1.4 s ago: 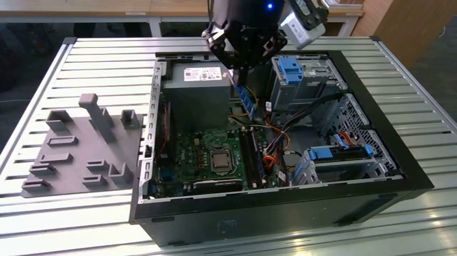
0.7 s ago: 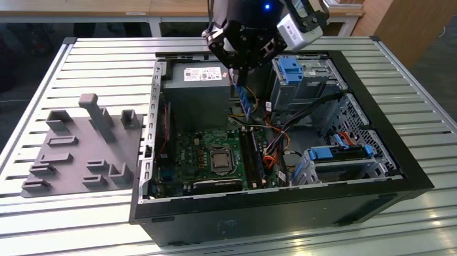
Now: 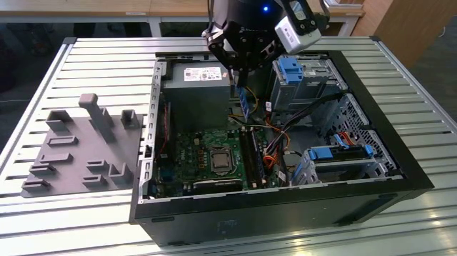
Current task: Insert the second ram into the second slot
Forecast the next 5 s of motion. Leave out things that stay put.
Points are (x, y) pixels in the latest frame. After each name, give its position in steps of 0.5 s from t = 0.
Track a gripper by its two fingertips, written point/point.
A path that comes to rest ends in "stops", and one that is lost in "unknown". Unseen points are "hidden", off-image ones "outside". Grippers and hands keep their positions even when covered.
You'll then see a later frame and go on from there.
blue RAM stick: (240, 93) (240, 95) (240, 96) (240, 97) (240, 98) (241, 99) (241, 100) stops
gripper: (242, 85)/(241, 85) (242, 87)/(242, 87) (243, 88)/(242, 88) (243, 88)/(242, 88) (243, 89)/(242, 89) (243, 90)/(242, 90) (242, 90)/(242, 90) stops

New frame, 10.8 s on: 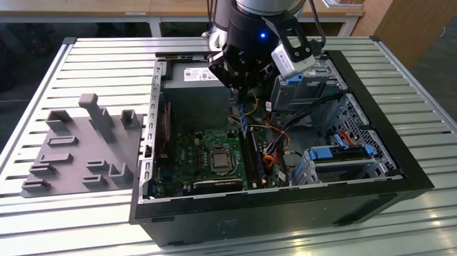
blue RAM stick: (241, 110) (241, 111) (241, 111) (241, 112) (241, 112) (241, 116) (241, 118) (241, 119) stops
gripper: (242, 101)/(241, 101) (242, 102)/(241, 102) (242, 102)/(241, 102) (242, 102)/(241, 102) (242, 102)/(241, 102) (242, 108)/(241, 108) (242, 109)/(241, 110) (242, 110)/(241, 110) (242, 111)/(241, 111) stops

